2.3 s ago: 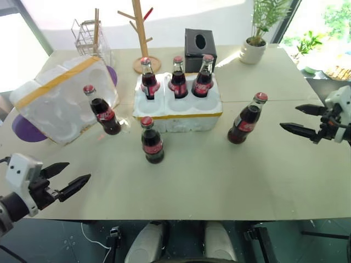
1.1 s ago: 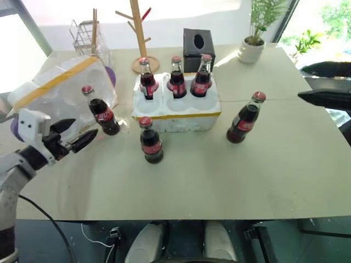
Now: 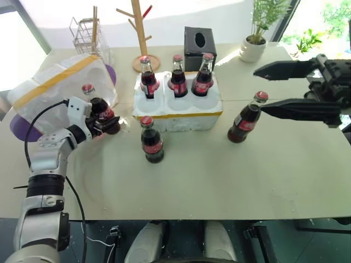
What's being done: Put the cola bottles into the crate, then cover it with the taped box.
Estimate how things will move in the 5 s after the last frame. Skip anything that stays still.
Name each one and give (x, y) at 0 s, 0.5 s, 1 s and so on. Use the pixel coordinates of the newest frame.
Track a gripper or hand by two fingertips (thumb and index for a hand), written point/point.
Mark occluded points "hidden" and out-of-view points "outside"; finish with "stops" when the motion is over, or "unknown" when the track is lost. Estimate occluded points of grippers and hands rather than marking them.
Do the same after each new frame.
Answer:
glass cola bottle: (103, 112) (106, 72) (127, 68) (141, 90) (140, 100) stops
glass cola bottle: (151, 141) (151, 141) (151, 141) (151, 141) (151, 141) (151, 141) (150, 140) (154, 138) (170, 94) (173, 88) (172, 96)
white foam box with yellow tape: (64, 99) (64, 99) (64, 99) (60, 99) (55, 100) stops
left gripper: (104, 109)/(120, 117) (117, 77)/(129, 85) (141, 77)/(149, 85) (137, 84)/(146, 96) (111, 89)/(122, 109) (101, 132)/(108, 158) (102, 126)/(111, 152) (105, 121)/(114, 146) (121, 114)/(131, 138) (131, 111)/(141, 135) (147, 110)/(155, 134)
right gripper: (253, 74)/(259, 108) (251, 78)/(254, 111) (251, 84)/(249, 116) (234, 97)/(230, 128) (201, 116)/(197, 145) (166, 130)/(160, 153) (147, 131)/(140, 150) (144, 135)/(136, 147) (158, 92)/(150, 102) (162, 85)/(155, 93) (195, 102)/(184, 115)

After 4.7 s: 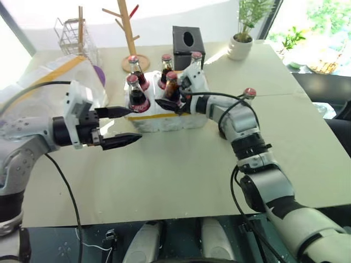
glass cola bottle: (245, 120) (245, 120) (245, 115) (245, 108) (248, 73) (206, 77) (200, 89) (199, 92) (199, 94) stops
left gripper: (133, 111)/(143, 135) (157, 109)/(164, 134) (162, 109)/(169, 134) (165, 109)/(171, 135) (167, 110)/(173, 135) (161, 106)/(169, 131) (153, 102)/(162, 127) (94, 110)/(104, 133) (35, 117)/(46, 138) (13, 125)/(27, 140) (22, 129)/(31, 136)
right gripper: (161, 91)/(155, 100) (218, 109)/(203, 125) (231, 113)/(217, 125) (233, 107)/(221, 116) (236, 75)/(225, 81) (197, 79)/(188, 87) (192, 92)/(184, 100) (204, 87)/(197, 101) (217, 82)/(209, 102) (230, 81)/(227, 113) (234, 85)/(231, 119)
human hand: outside outside outside outside (325, 95)/(327, 101) (339, 128)/(338, 133) (337, 127)/(333, 134) (338, 129)/(335, 135) stops

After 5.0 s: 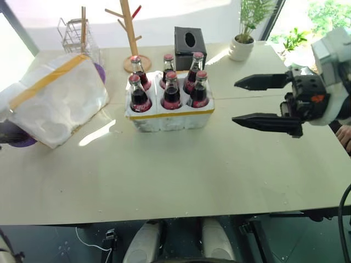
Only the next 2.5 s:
white foam box with yellow tape: (55, 100) (59, 56) (108, 12) (173, 59) (170, 77) (170, 77)
left gripper: (22, 129)/(31, 136) (30, 91)/(38, 99) (55, 22)/(66, 32) (116, 50)/(118, 59) (118, 69)/(120, 77) (96, 91)/(106, 111)
right gripper: (234, 85)/(231, 119) (243, 93)/(238, 122) (252, 89)/(243, 116) (256, 87)/(245, 111) (257, 85)/(246, 110) (256, 99)/(245, 119)

